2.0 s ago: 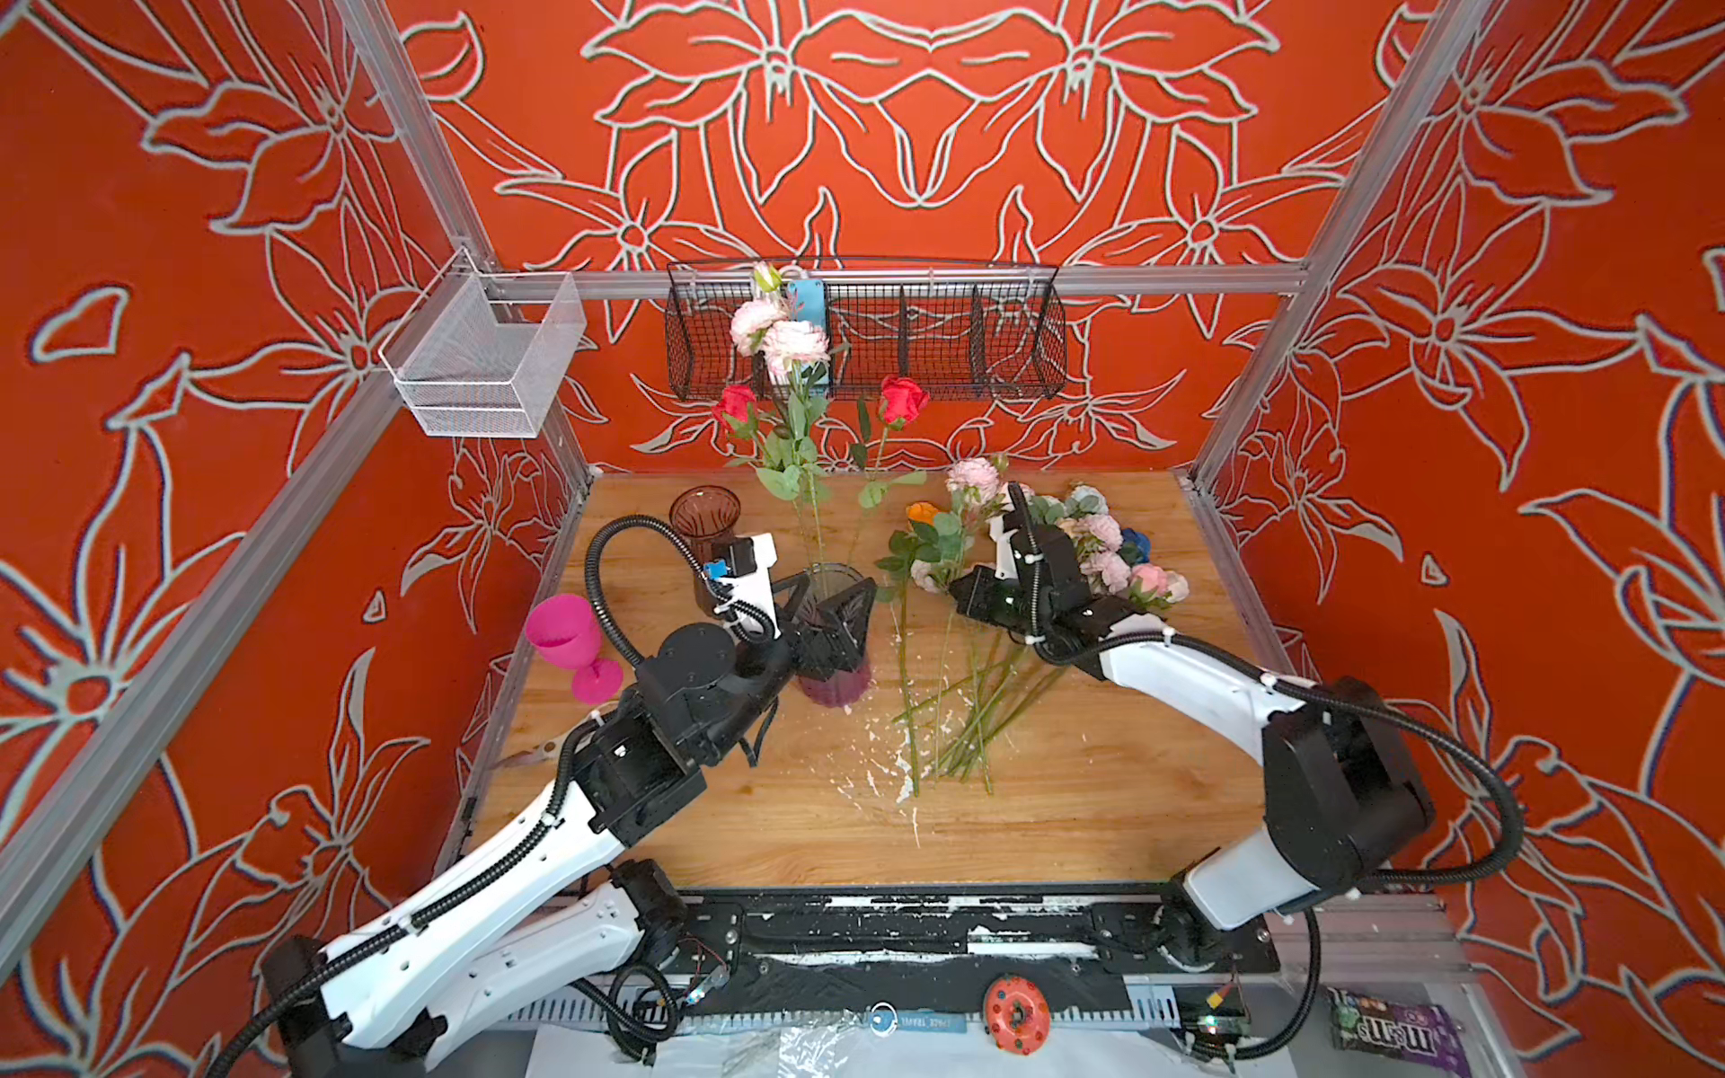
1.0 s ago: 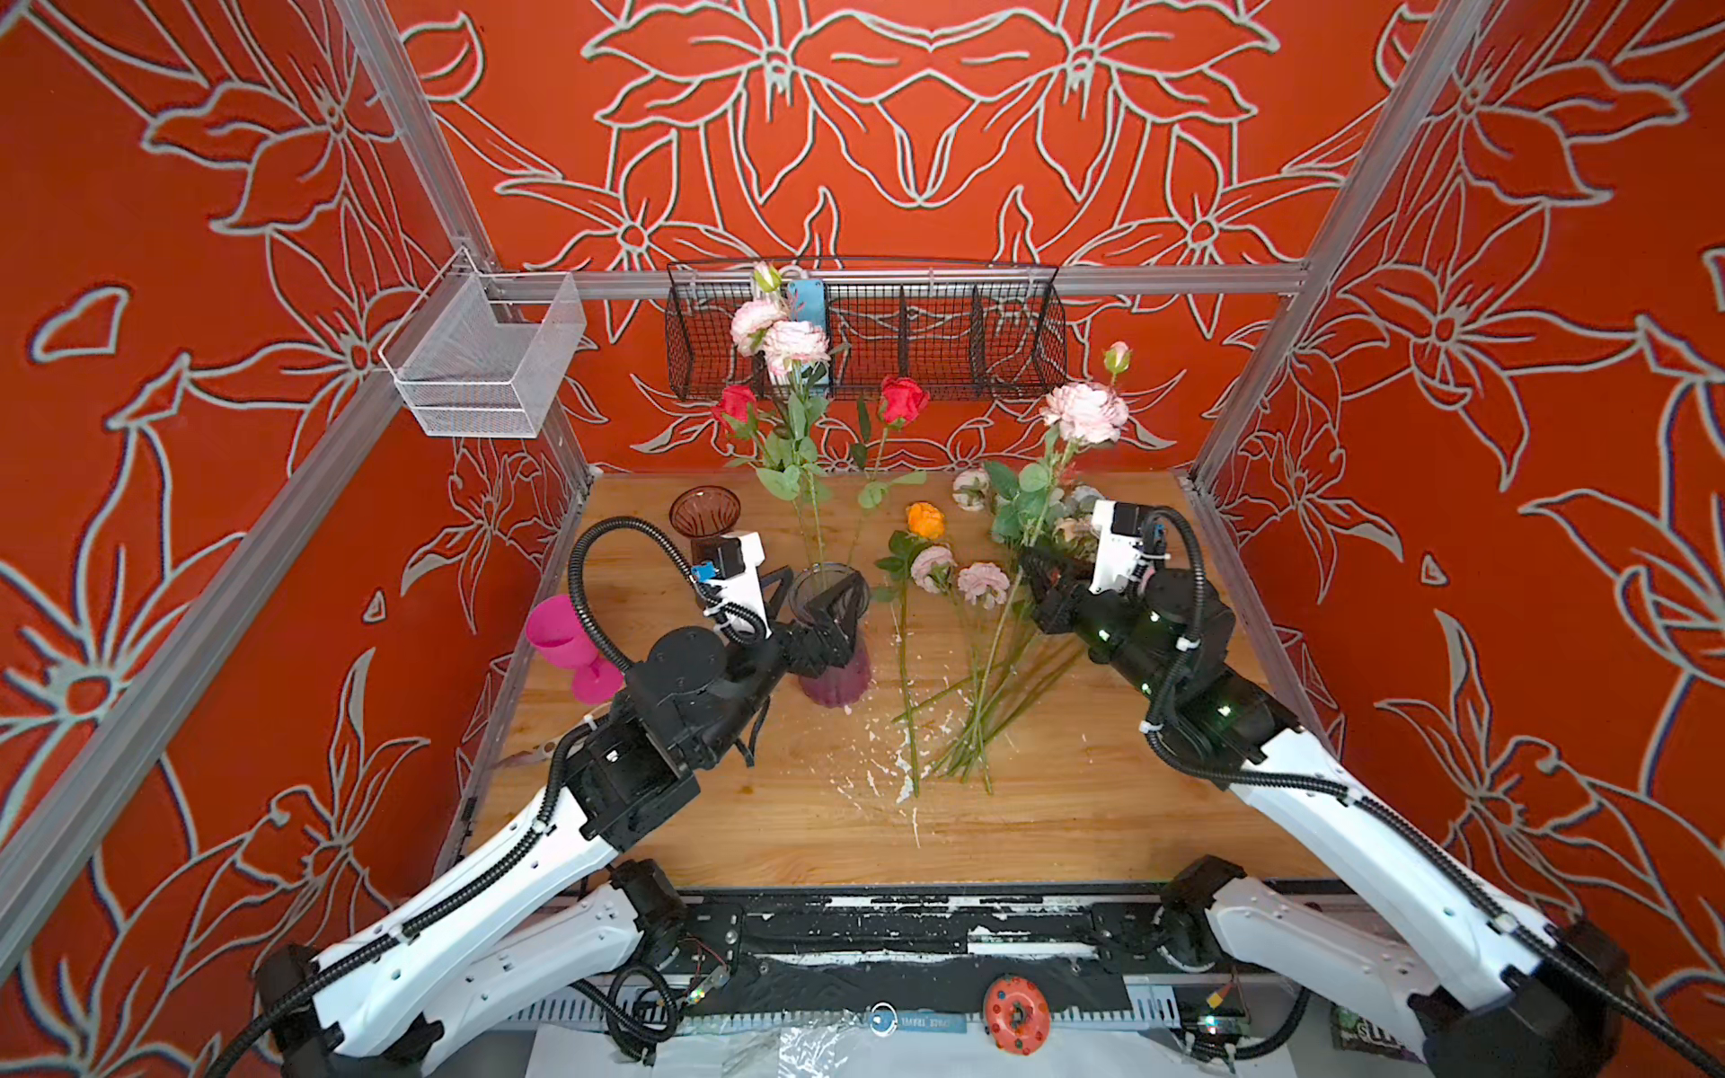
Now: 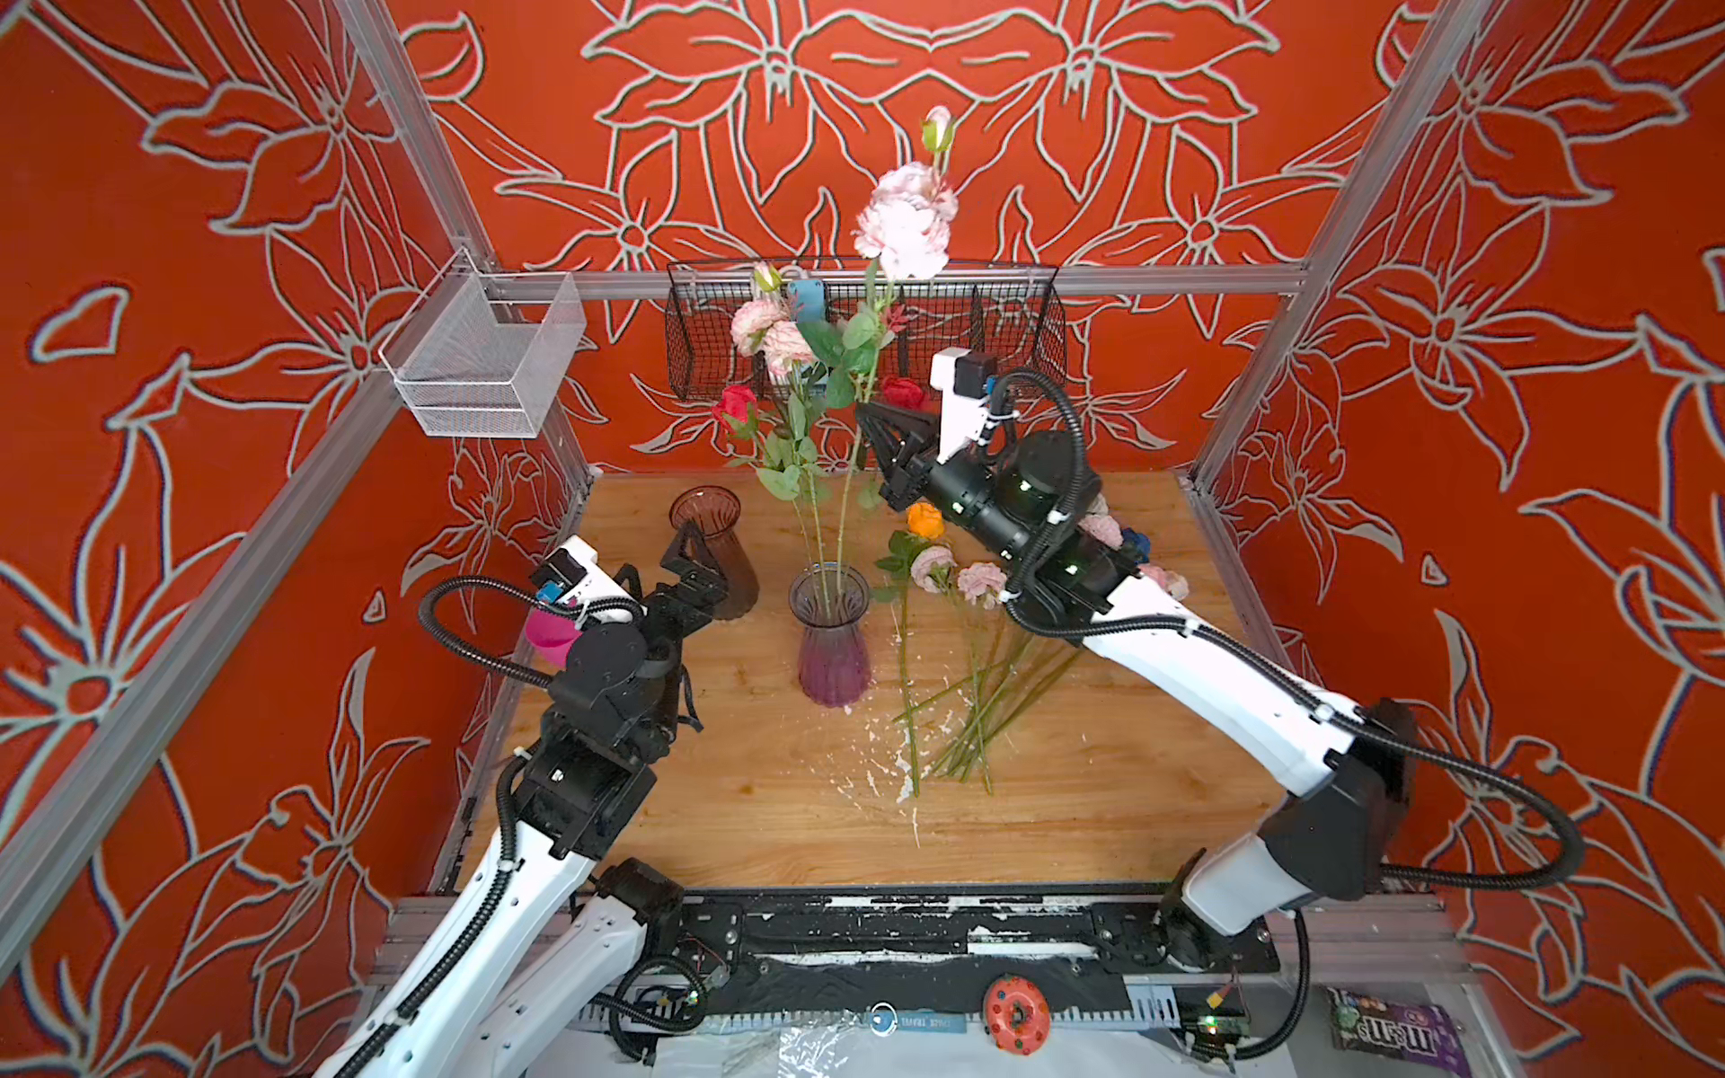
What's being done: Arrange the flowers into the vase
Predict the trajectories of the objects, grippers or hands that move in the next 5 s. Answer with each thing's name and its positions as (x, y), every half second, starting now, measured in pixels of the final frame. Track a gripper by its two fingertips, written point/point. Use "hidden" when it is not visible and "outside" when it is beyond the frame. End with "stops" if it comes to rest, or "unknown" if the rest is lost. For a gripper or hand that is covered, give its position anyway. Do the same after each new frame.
pink peony stem with leaves and small bud: (879, 329) (838, 377) (857, 490) stops
short pink two-bloom peony stem: (968, 628) (968, 628) (968, 628) (968, 628) (968, 628) (968, 628) (970, 605) (1003, 574) (1032, 529) (1027, 454) (956, 389)
left gripper: (631, 566)/(693, 523) (631, 563)/(690, 520) (647, 563)/(703, 517) (747, 578)/(803, 558) (848, 593)/(902, 598) (879, 598)/(935, 606) (876, 598)/(933, 606) (876, 598)/(933, 606) (867, 595)/(924, 603) (802, 583)/(866, 581) (701, 574)/(769, 552)
right gripper: (854, 407)/(862, 402) (827, 469)/(836, 461) (830, 536)/(844, 520) (894, 583)/(910, 568) (958, 629)/(976, 616) (960, 649)/(973, 641) (964, 623)/(975, 614) (992, 594)/(1003, 589) (1012, 558)/(1023, 555) (996, 513)/(1007, 509) (925, 472)/(936, 466)

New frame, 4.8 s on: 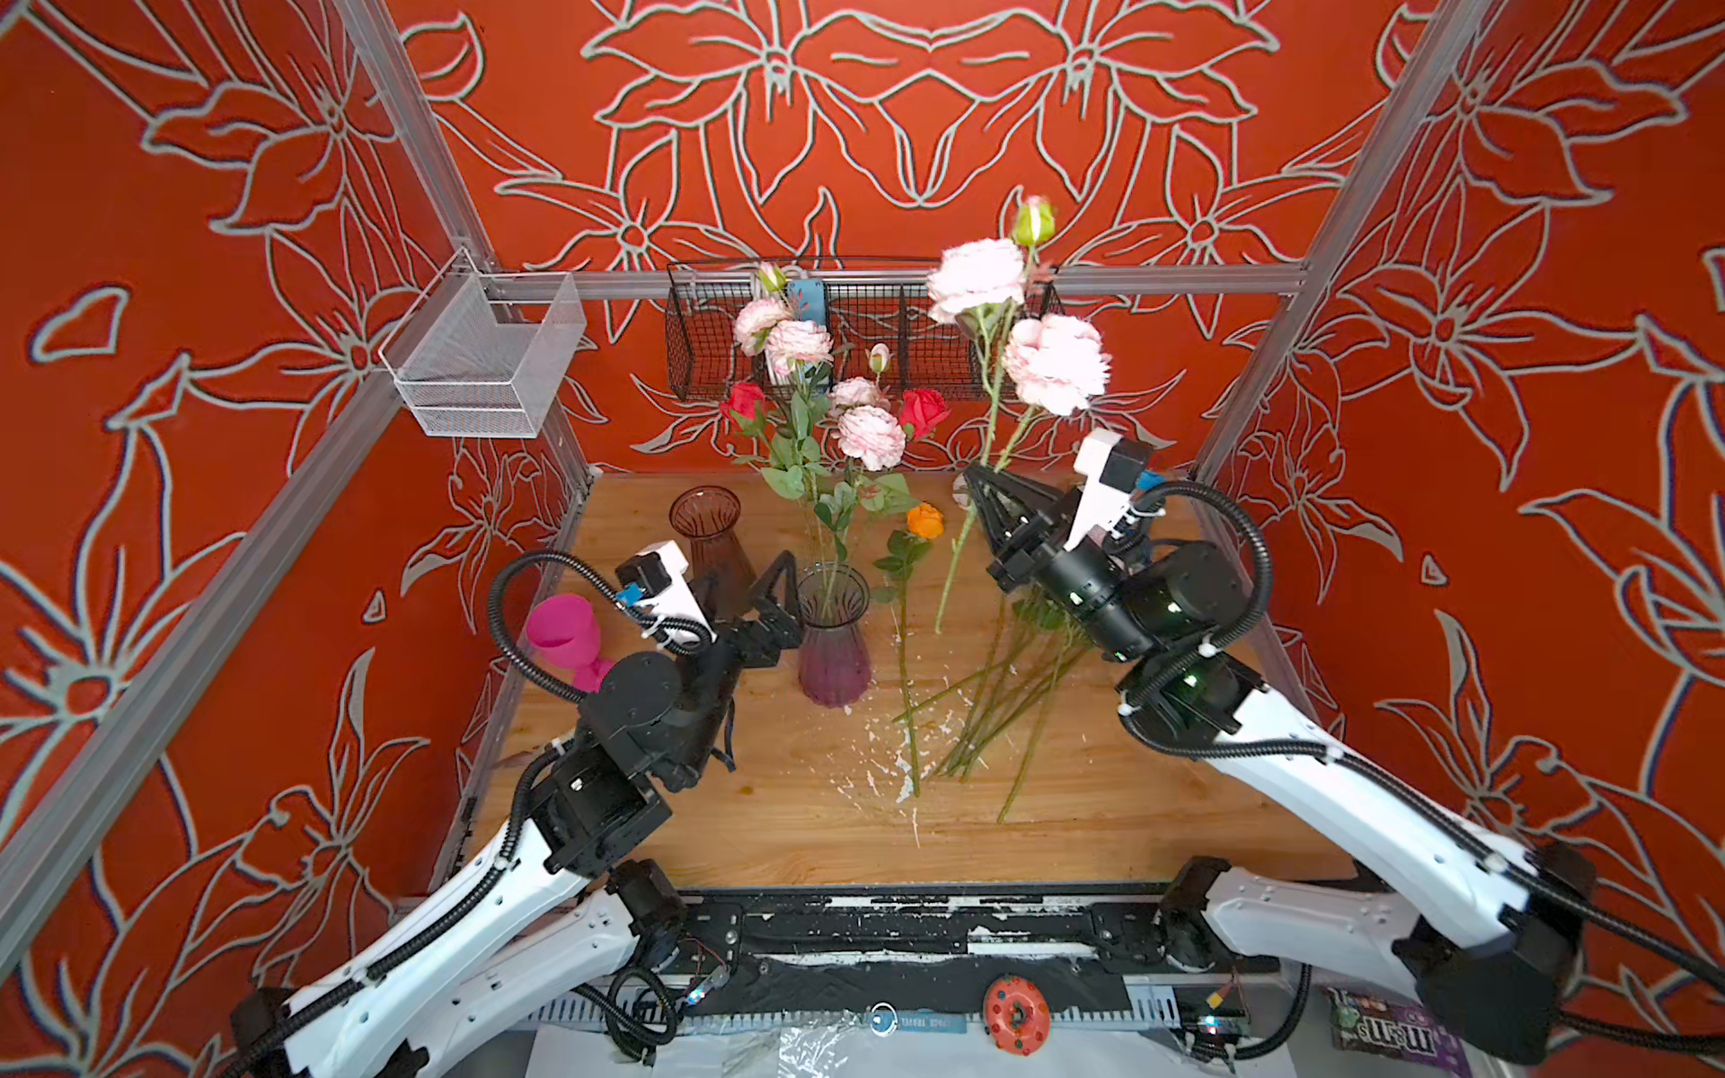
short pink two-bloom peony stem: (1003, 383) (885, 400) (811, 434) (803, 493) (807, 516) (807, 538) (806, 571) (807, 634) stops
left gripper: (720, 571)/(790, 555) (674, 578)/(738, 547) (649, 581)/(709, 539) (655, 577)/(717, 534) (665, 577)/(725, 534) (670, 577)/(730, 534) (671, 577)/(733, 534) (667, 575)/(729, 534) (624, 565)/(691, 522) (591, 620)/(658, 579) (621, 673)/(683, 641)
right gripper: (962, 469)/(973, 464) (870, 476)/(880, 470) (810, 498)/(821, 493) (801, 544)/(811, 539) (814, 552)/(825, 547) (823, 569)/(834, 564) (829, 595)/(839, 589) (835, 625)/(848, 614) (884, 624)/(914, 611) (991, 640)/(1027, 634) (1044, 653)/(1074, 647)

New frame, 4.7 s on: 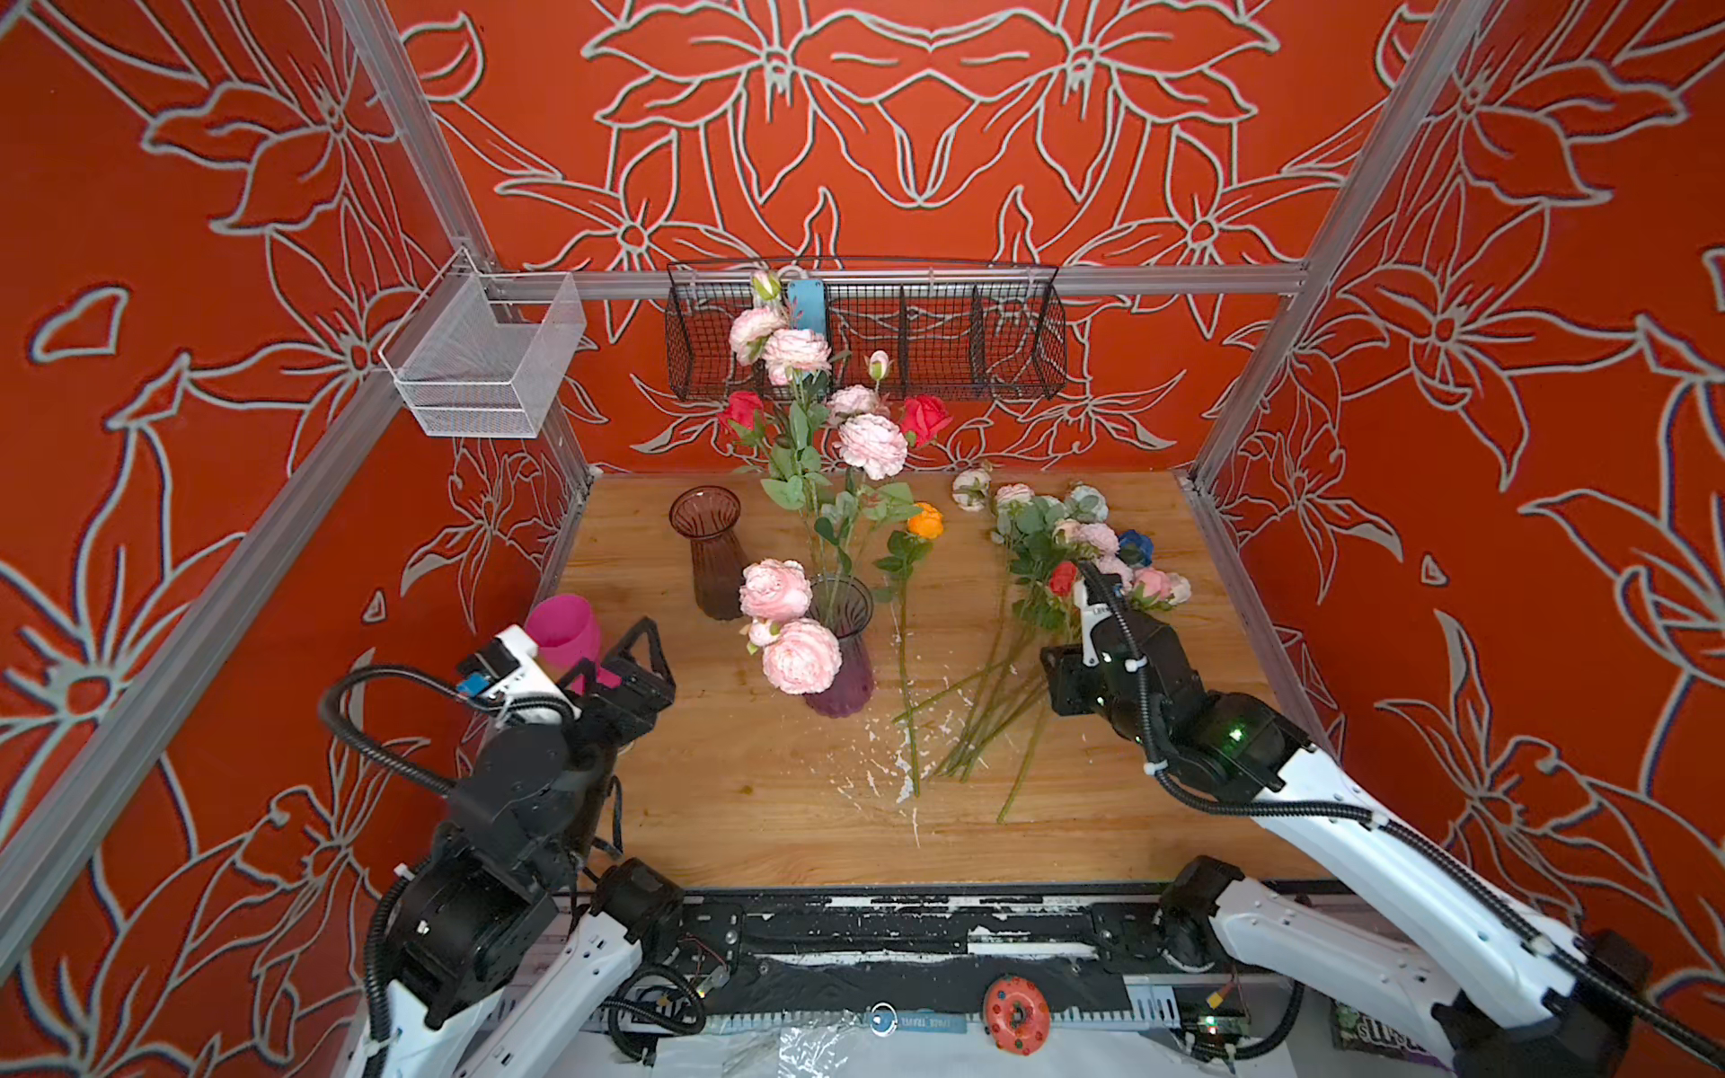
long pink two-bloom peony stem: (1075, 633) (1075, 631) (1075, 629) (1080, 616) (1098, 544) (1101, 421) (1008, 344) (880, 345) (807, 422) (749, 501) (755, 499)
left gripper: (585, 660)/(650, 620) (645, 681)/(704, 655) (704, 703)/(759, 691) (764, 728)/(815, 729) (806, 757)/(853, 763) (763, 744)/(808, 736) (743, 733)/(787, 717) (735, 729)/(781, 710) (730, 730)/(776, 712) (730, 730)/(776, 714) (752, 733)/(792, 717)
right gripper: (1043, 652)/(1078, 647) (1045, 653)/(1071, 647) (1047, 654)/(1065, 647) (1050, 650)/(1061, 642) (1051, 614)/(1061, 609) (1020, 532)/(1031, 526) (937, 476)/(947, 469) (848, 478)/(859, 471) (831, 535)/(847, 523) (854, 585)/(884, 558) (992, 577)/(1030, 574)

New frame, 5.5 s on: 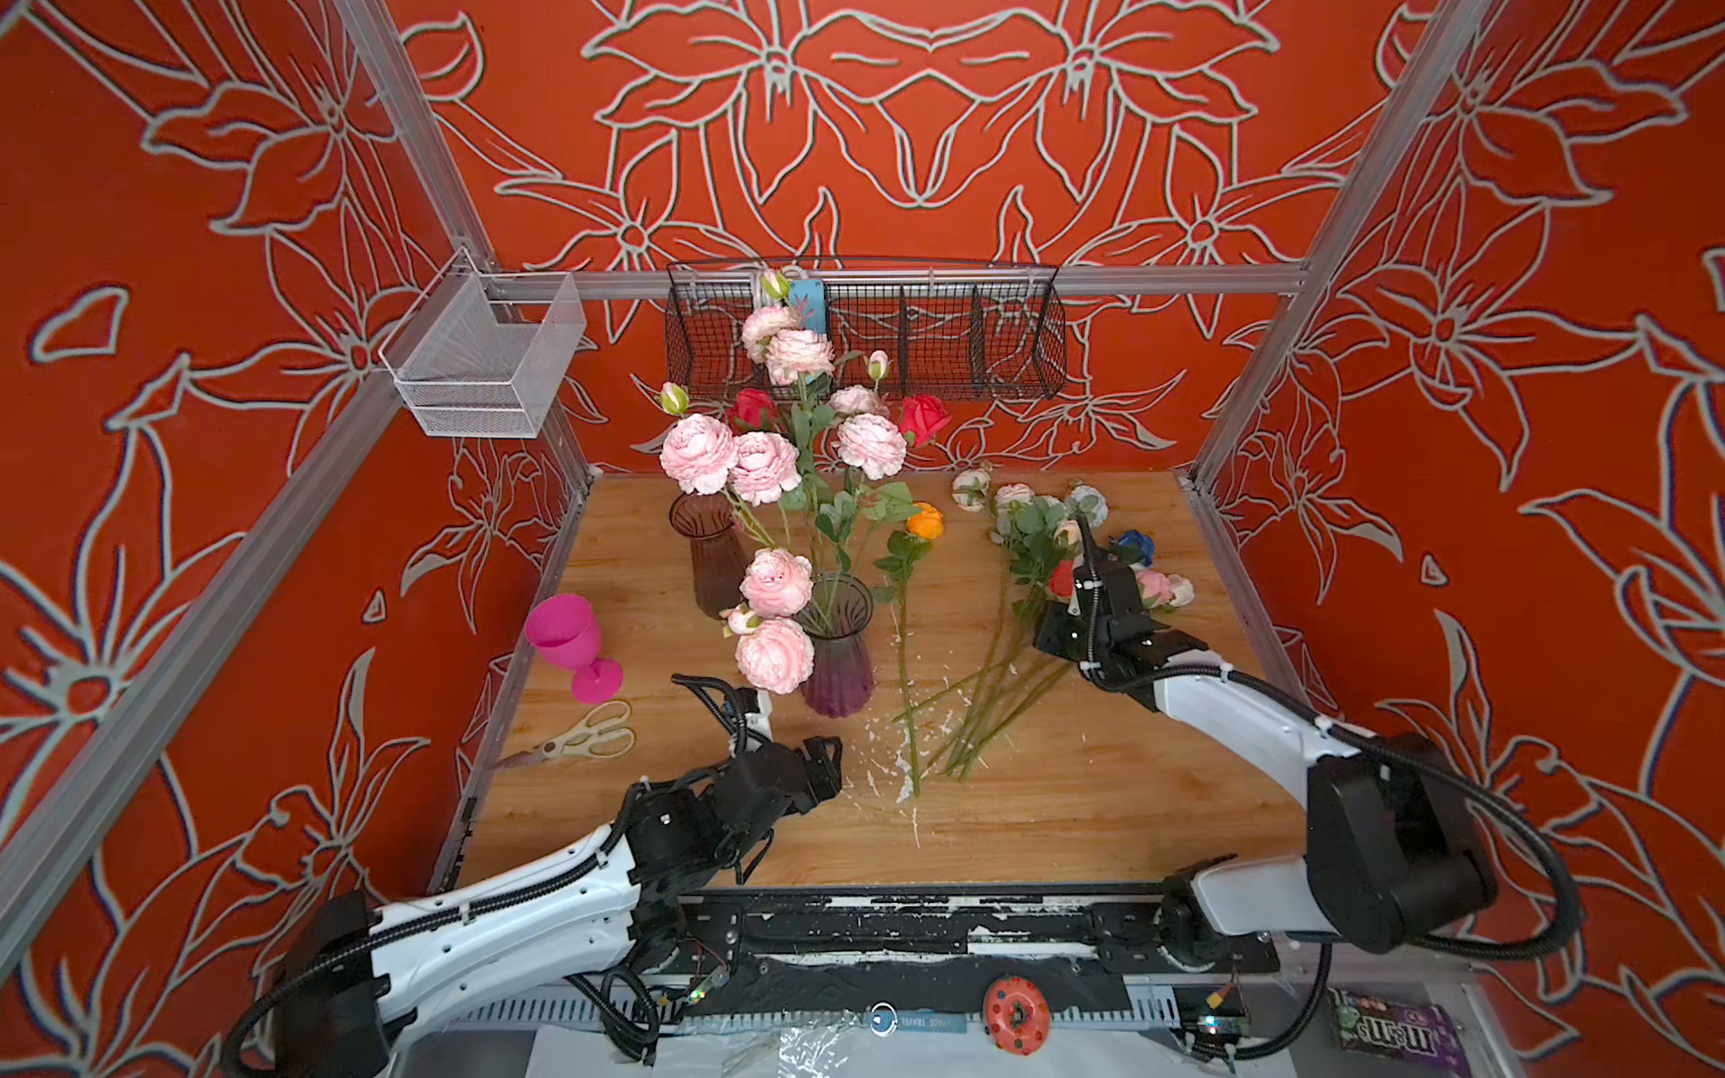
cream rose: (1035, 598) (1035, 598) (1038, 588) (1081, 531) (1089, 528) (1078, 506) (1039, 444) (967, 470) (895, 496) (851, 512) (849, 512)
left gripper: (806, 741)/(841, 738) (826, 736)/(861, 741) (830, 731)/(865, 736) (830, 728)/(865, 730) (803, 722)/(838, 717) (750, 731)/(791, 715) (745, 733)/(785, 717) (747, 732)/(788, 716) stops
right gripper: (1035, 623)/(1059, 609) (1022, 620)/(1039, 607) (1022, 605)/(1033, 596) (1059, 550)/(1070, 547) (1062, 569)/(1073, 566) (1047, 557)/(1058, 554) (999, 511)/(1011, 505) (940, 520)/(959, 507) (882, 528)/(907, 510) (885, 547)/(916, 531) (981, 582)/(1016, 579)

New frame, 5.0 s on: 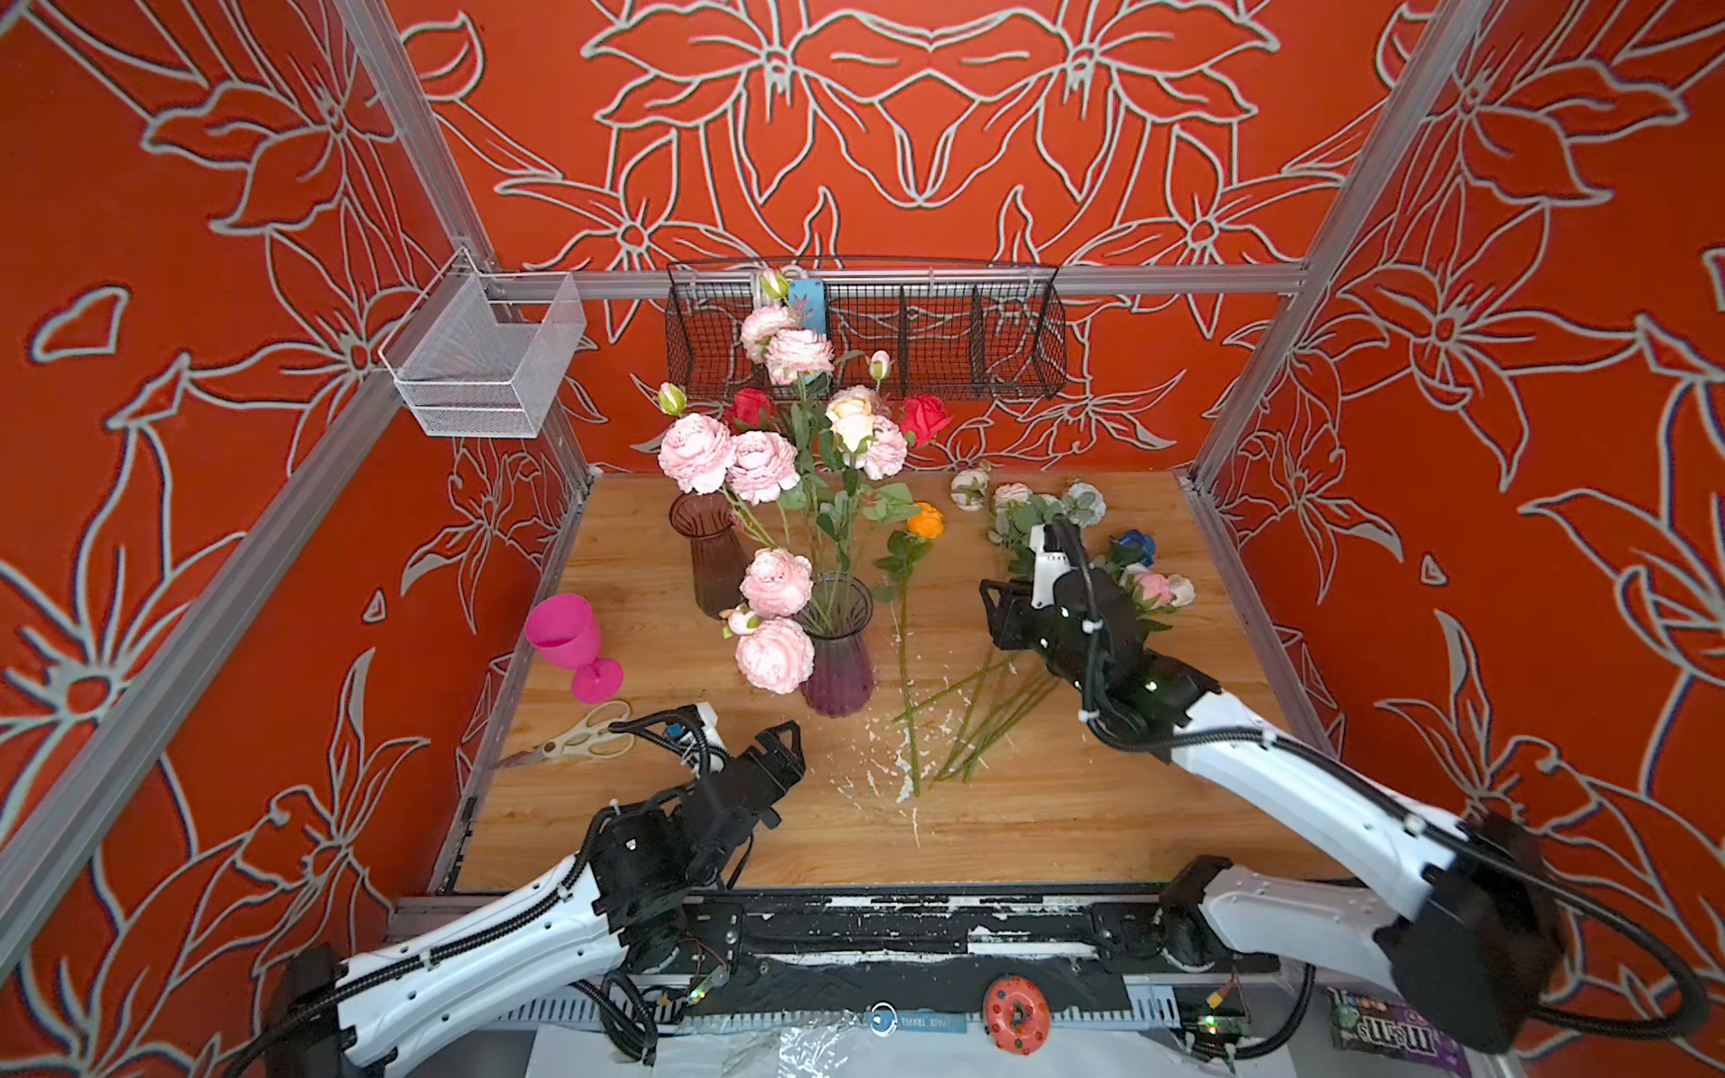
yellow-orange rose: (908, 617) (908, 617) (908, 617) (921, 609) (970, 575) (1020, 570) (1067, 575) (1097, 574) (1061, 540) (1058, 519) (1031, 446)
left gripper: (757, 736)/(798, 722) (778, 731)/(813, 725) (764, 735)/(806, 725) (749, 736)/(794, 723) (752, 738)/(796, 727) (776, 735)/(824, 722) (791, 731)/(833, 722) (800, 727)/(837, 722) (786, 722)/(821, 716) stops
right gripper: (981, 582)/(1016, 579) (918, 582)/(942, 575) (884, 610)/(906, 604) (901, 610)/(912, 607) (947, 590)/(958, 585) (993, 583)/(1004, 580) (1037, 599)/(1048, 596) (1065, 605)/(1076, 602) (1039, 589)/(1050, 584) (1033, 570)/(1044, 564) (999, 517)/(1010, 511)

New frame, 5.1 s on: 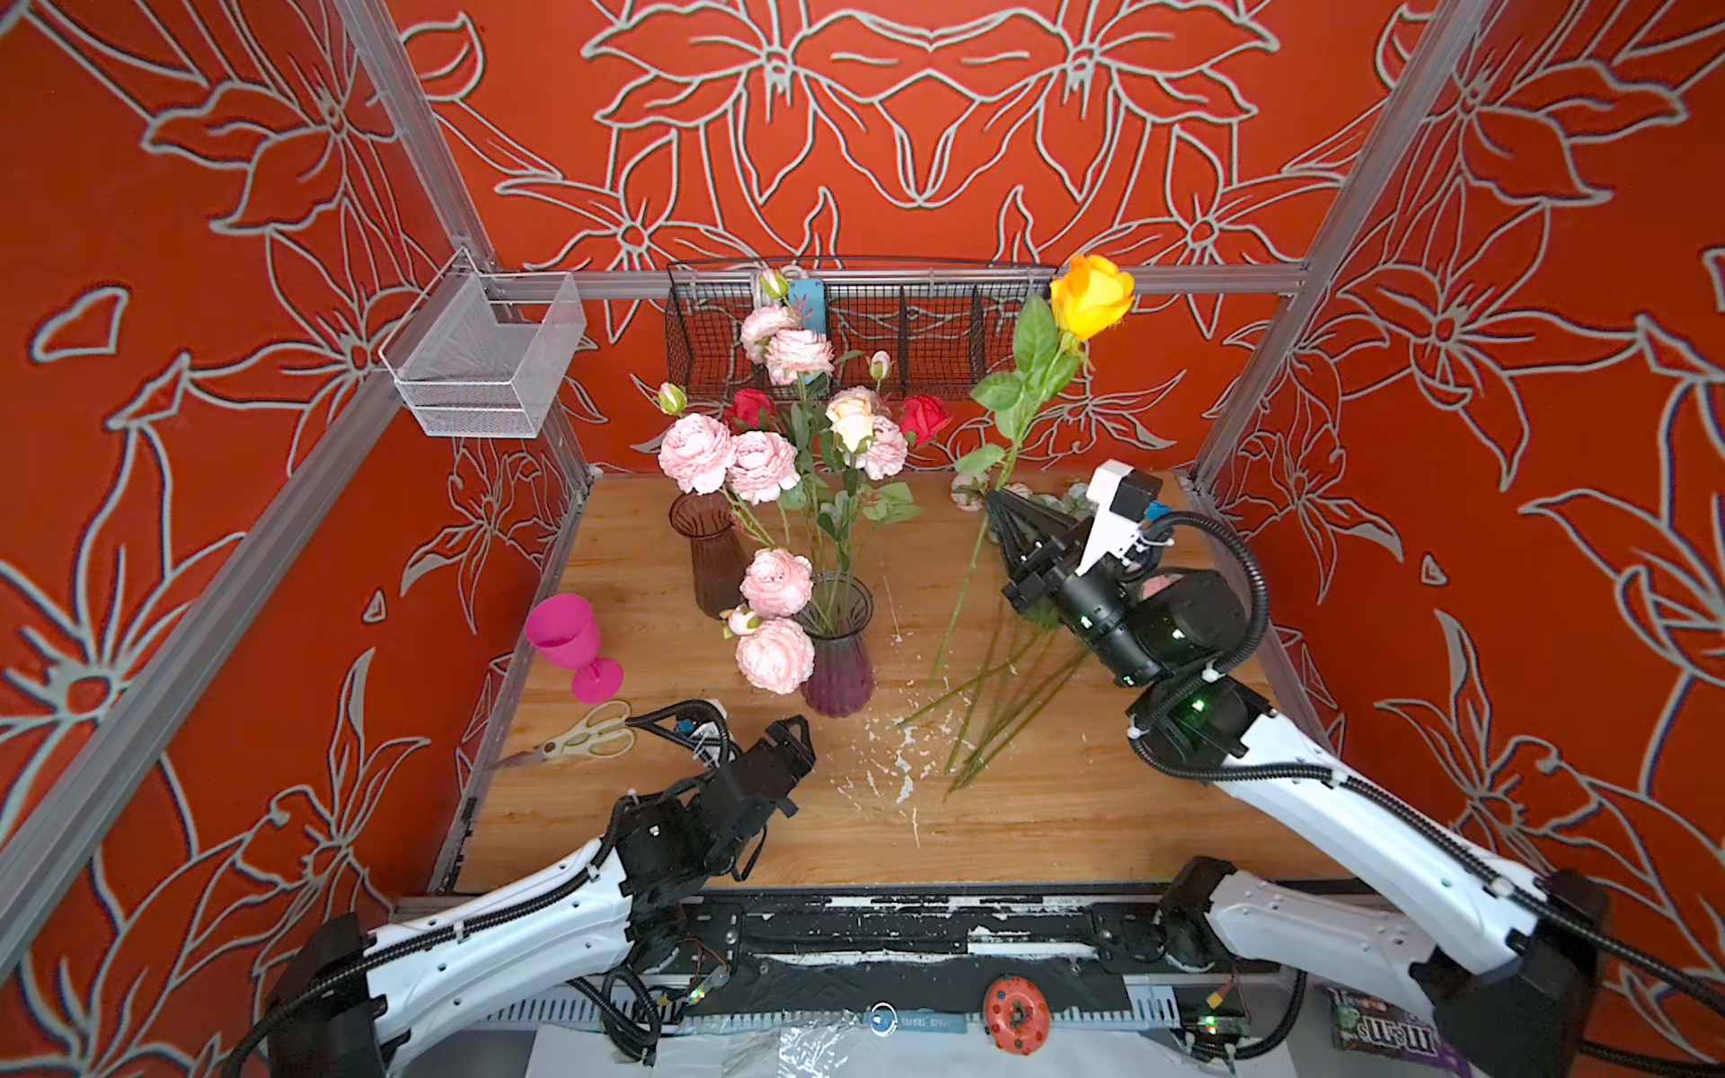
yellow-orange rose: (1019, 415) (933, 350) (867, 402) (834, 496) (827, 515) stops
right gripper: (984, 496)/(995, 490) (899, 436)/(910, 430) (858, 475)/(874, 459) (851, 558)/(876, 523) (906, 598)/(938, 572) (1012, 631)/(1046, 626) (1015, 612)/(1046, 607) (984, 577)/(1005, 569) (1005, 606)/(1027, 595) (1028, 638)/(1049, 622) (1035, 655)/(1059, 641)

